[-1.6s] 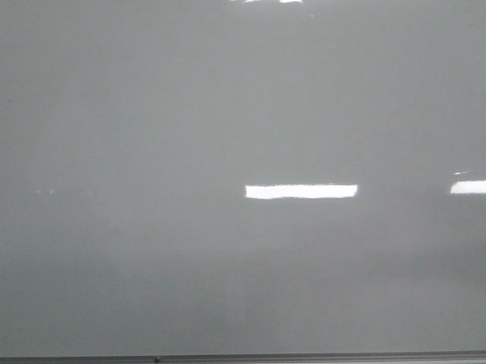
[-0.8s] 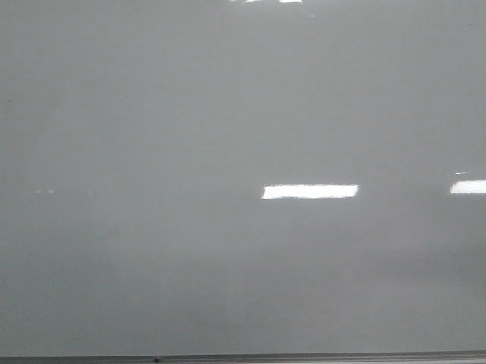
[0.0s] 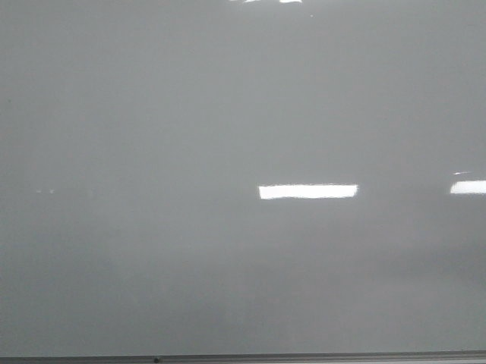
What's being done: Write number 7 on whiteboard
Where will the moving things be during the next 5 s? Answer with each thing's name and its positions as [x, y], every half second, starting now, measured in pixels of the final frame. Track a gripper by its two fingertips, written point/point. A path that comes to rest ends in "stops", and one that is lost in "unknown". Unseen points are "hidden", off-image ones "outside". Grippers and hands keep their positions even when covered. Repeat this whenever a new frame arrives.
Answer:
black whiteboard marker with taped red piece: hidden hidden hidden hidden hidden hidden hidden hidden [59, 71] [65, 68] [73, 54]
left gripper: outside outside outside outside outside outside outside outside [64, 119]/[50, 93] [71, 117]/[56, 89] [81, 104]/[65, 77]

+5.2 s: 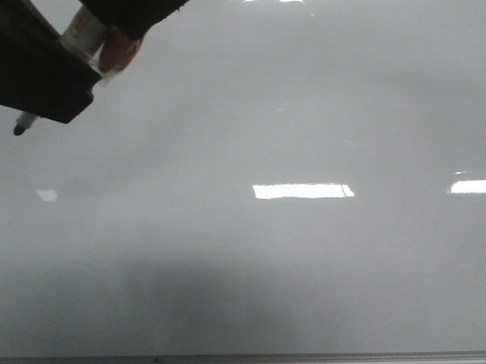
black whiteboard marker with taped red piece: [77, 45] [80, 52] [175, 59] [212, 54] [176, 65] [196, 95] [246, 111] [177, 159] [85, 126] [39, 111] hidden
left gripper: [84, 99]/[68, 72] [89, 115]/[67, 47] outside outside outside outside outside outside outside outside outside
right gripper: [128, 32]/[100, 15] [133, 32]/[107, 13] [209, 51]/[190, 32] [233, 52]/[220, 34] [191, 61]/[181, 45] [209, 90]/[199, 76] [260, 108]/[249, 94] [195, 158]/[180, 140] [116, 124]/[89, 100] [50, 110]/[27, 77] [0, 108]/[0, 64]

